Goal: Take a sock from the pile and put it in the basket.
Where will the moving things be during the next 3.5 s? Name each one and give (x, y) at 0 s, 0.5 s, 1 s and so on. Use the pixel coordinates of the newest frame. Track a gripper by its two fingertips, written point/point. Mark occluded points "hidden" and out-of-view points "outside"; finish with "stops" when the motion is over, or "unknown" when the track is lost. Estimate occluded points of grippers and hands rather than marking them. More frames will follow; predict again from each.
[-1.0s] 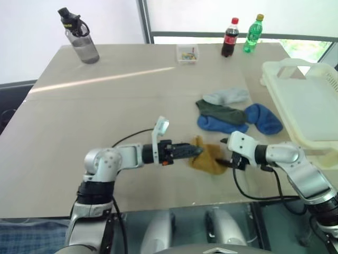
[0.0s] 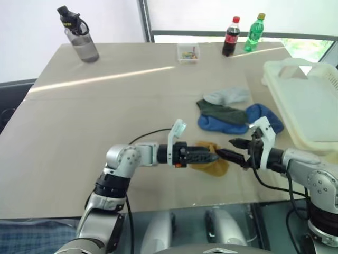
mustard yellow sock: (210, 159) (209, 159) (207, 158) (206, 158) (226, 121) (309, 68) (315, 97) (315, 98)
left gripper: (216, 156)/(219, 157) (214, 155)/(217, 157) (193, 141)/(198, 153) (174, 127)/(178, 149) (173, 110)/(179, 135) (181, 90)/(189, 116) (185, 93)/(193, 120) (168, 110)/(176, 131)
right gripper: (228, 141)/(215, 151) (222, 147)/(208, 159) (215, 152)/(206, 162) (212, 155)/(206, 160) (230, 121)/(226, 124) (309, 71)/(306, 74) (325, 88)/(323, 91) (301, 88)/(296, 87)

